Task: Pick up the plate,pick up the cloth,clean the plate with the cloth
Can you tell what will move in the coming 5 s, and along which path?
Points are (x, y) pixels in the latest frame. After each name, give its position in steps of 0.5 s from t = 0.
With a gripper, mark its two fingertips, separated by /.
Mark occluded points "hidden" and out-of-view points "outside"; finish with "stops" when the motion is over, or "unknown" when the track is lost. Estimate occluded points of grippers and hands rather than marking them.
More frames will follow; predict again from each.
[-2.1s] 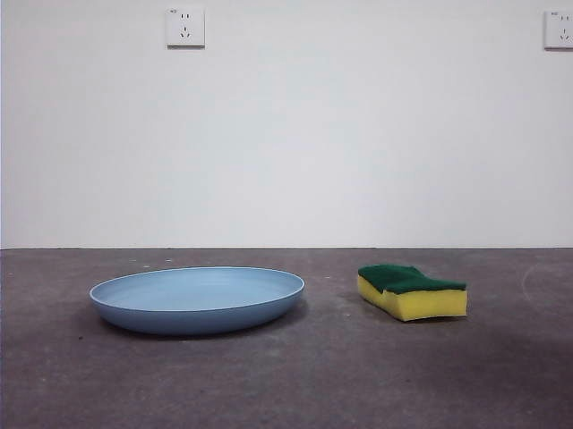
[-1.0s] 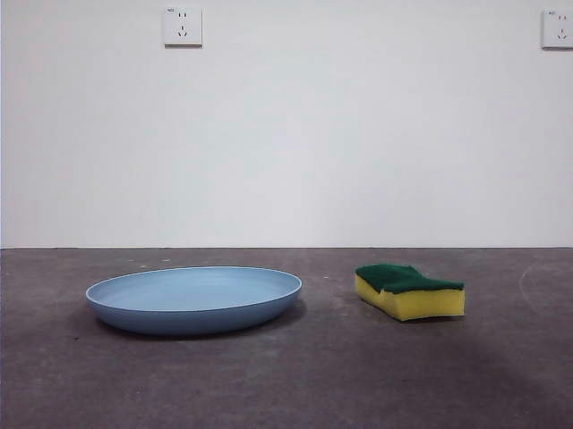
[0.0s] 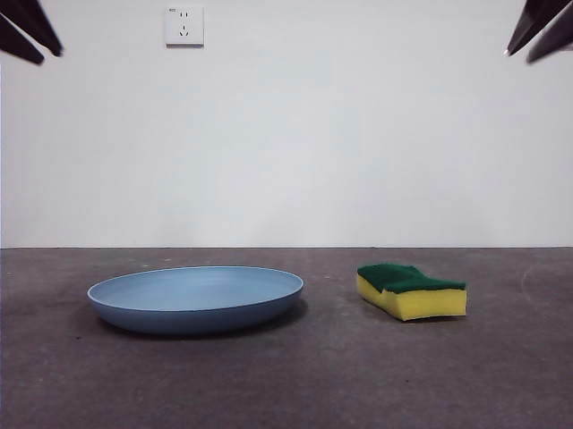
blue plate: (197, 299) (197, 299) (198, 299) (207, 276) (214, 184) (213, 150) (210, 156) (225, 157) (290, 145) (288, 152) (288, 149)
yellow and green sponge: (411, 292) (411, 292) (411, 292) (411, 292) (411, 292) (411, 293) (399, 248) (369, 174) (309, 132) (306, 162) (322, 139)
left gripper: (41, 62)/(60, 54) (59, 213)/(123, 189) (91, 304)/(142, 293) (126, 272)/(136, 271) (138, 167)/(145, 165) (140, 133)/(147, 132) (137, 135)/(144, 134) (151, 135)/(158, 134) (211, 126)/(218, 124) stops
right gripper: (508, 54)/(528, 62) (473, 53)/(552, 91) (473, 53)/(552, 91) (456, 51)/(534, 91) (388, 155)/(461, 178) (375, 267)/(429, 266) (386, 241)/(415, 236) (372, 163)/(385, 161) (311, 121)/(324, 120) (306, 152)/(321, 147) (317, 136)/(331, 130)

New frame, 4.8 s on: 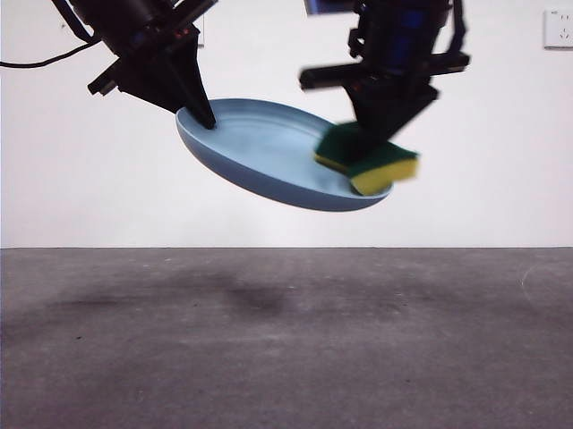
blue plate: (285, 155) (291, 143) (296, 148) (275, 165) (241, 255) (225, 301) stops
yellow and green sponge: (365, 159) (273, 117) (389, 168) (298, 106) (385, 37) (428, 63) (416, 268) (423, 284) (428, 294) stops
left gripper: (204, 128)/(211, 126) (213, 121)/(220, 119) (218, 119)/(226, 117) (196, 142)/(203, 142) (166, 237)/(174, 237) (120, 281)/(173, 281) (141, 172)/(201, 163) (140, 154)/(201, 144) (149, 139)/(193, 132) (160, 109)/(165, 107) (111, 70)/(116, 65)
right gripper: (358, 155)/(372, 148) (270, 115)/(284, 110) (383, 164)/(398, 159) (292, 106)/(304, 104) outside (427, 56)/(438, 53) (412, 259)/(426, 256) (381, 240)/(438, 247) (379, 179)/(440, 191) (437, 63)/(441, 65) (466, 47)/(470, 51)

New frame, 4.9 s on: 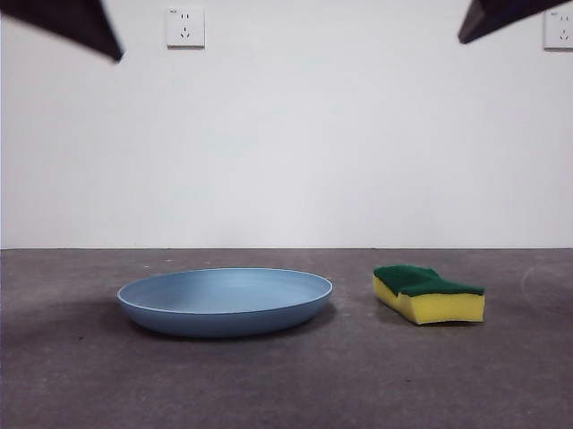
left gripper: (116, 61)/(121, 57) (92, 105)/(97, 98) (36, 35)/(42, 29) outside outside outside outside outside outside outside outside
right gripper: (459, 38)/(464, 42) (491, 81)/(496, 87) (493, 84)/(498, 90) (493, 84)/(498, 90) (493, 84)/(498, 90) (496, 78)/(501, 85) (502, 68)/(507, 74) outside outside outside outside

